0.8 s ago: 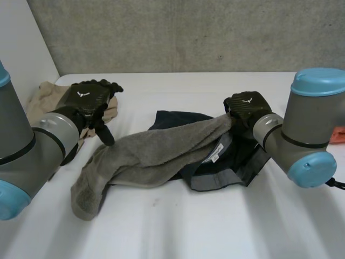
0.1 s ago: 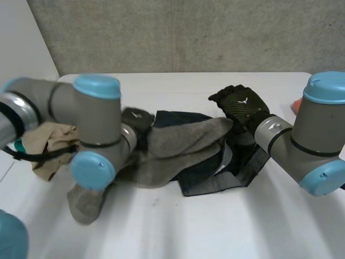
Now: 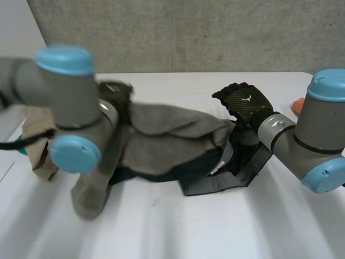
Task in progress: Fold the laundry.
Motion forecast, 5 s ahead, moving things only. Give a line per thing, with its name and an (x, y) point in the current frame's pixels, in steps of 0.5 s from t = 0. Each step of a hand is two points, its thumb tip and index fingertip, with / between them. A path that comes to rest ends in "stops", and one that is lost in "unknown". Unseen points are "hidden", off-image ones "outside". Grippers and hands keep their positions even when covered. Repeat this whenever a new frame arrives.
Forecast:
gray towel: (143, 147) (52, 101) (41, 128) stops
dark navy shorts: (189, 153) (189, 153) (189, 153) (180, 104) (170, 54) (186, 119) (190, 138) (191, 145) (191, 140) (187, 134) (163, 139)
left robot hand: (128, 120)/(132, 105) (24, 67)/(19, 54) (103, 136)/(120, 93) outside outside (136, 72)/(142, 19) (140, 144)/(153, 96) (145, 234)/(167, 193) (147, 199)/(161, 173) (144, 140)/(149, 129) (126, 116)/(132, 103)
right robot hand: (236, 128)/(213, 96) (233, 138)/(215, 104) (241, 158)/(218, 120) outside outside (266, 76)/(263, 47) (269, 127)/(258, 100) (273, 191)/(252, 166) (257, 174)/(243, 155) (235, 148)/(228, 133) (205, 170)/(195, 151)

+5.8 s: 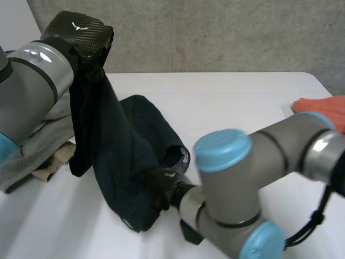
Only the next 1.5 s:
dark navy shorts: (125, 148) (147, 110) (168, 73) (190, 35)
robot's left hand: (84, 62) (66, 54) (67, 44) outside
robot's right hand: (153, 197) (178, 152) (291, 50) outside

